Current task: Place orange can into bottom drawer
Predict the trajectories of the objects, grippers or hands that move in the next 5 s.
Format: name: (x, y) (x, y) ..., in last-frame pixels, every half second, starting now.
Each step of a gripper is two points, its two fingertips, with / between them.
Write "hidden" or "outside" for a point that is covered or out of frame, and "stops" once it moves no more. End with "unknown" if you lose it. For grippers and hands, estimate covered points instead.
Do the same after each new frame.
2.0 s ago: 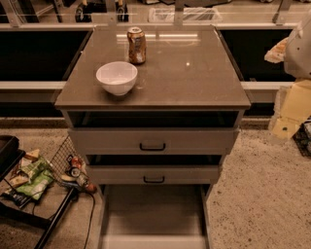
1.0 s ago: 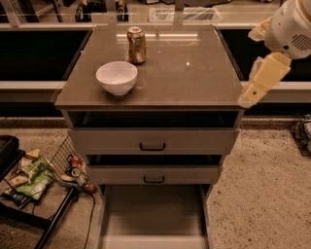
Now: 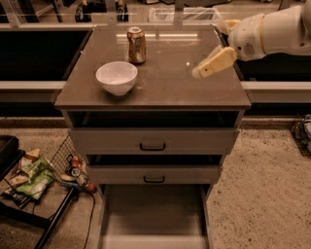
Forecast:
orange can: (137, 46) (137, 46) (137, 46) (137, 46) (137, 46) (136, 46) (134, 45) (134, 44) (132, 44) (134, 41) (143, 33)
robot gripper: (194, 74)/(217, 26) (184, 66)/(210, 22) (170, 61)/(197, 24) (140, 59)/(168, 31) (121, 55)/(149, 31) (115, 52)/(144, 28) (113, 52)/(138, 28) (119, 47)/(128, 34) (119, 44)/(124, 35) (121, 41)/(126, 32) (131, 34)/(136, 23)

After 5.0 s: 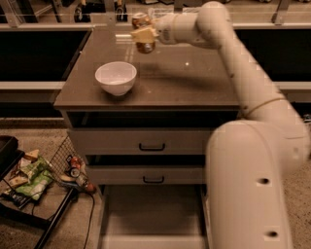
orange can: (143, 33) (166, 21) (178, 40) (185, 73) (192, 107) (209, 116) (207, 122) (201, 149) (192, 172) (183, 181) (180, 186)
robot gripper: (131, 34)/(136, 23) (151, 20)/(157, 8) (162, 40)/(170, 25) (169, 76)/(179, 58) (176, 112)/(187, 91) (191, 121)/(205, 99) (190, 126)/(203, 105) (186, 153)/(199, 133) (179, 178)/(190, 158) (171, 186)/(181, 166) (168, 192)/(177, 171)

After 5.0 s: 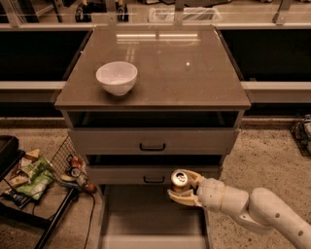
orange can: (180, 186) (166, 196) (152, 206) (142, 214) (140, 218) (137, 222) (135, 227) (134, 229) (134, 232) stops
robot gripper: (168, 192)/(177, 171) (156, 202)/(163, 183) (143, 213)/(149, 195) (134, 222)/(139, 205) (132, 226)/(137, 209) (130, 230)/(135, 213) (127, 235)/(132, 217) (127, 237)/(131, 219) (128, 241)/(131, 222) (127, 241)/(130, 222) (125, 242)/(130, 221)

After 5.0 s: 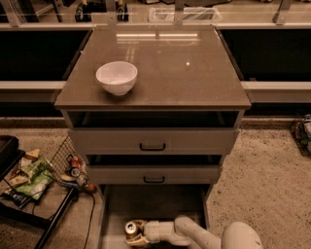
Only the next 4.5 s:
robot gripper: (125, 242)/(130, 221) (134, 244)/(137, 216) (143, 247)/(145, 210) (154, 247)/(158, 205) (159, 244)/(169, 200) (157, 241)/(170, 196) (154, 240)/(166, 195) (174, 241)/(187, 193) (202, 247)/(216, 195) (227, 247)/(238, 198)

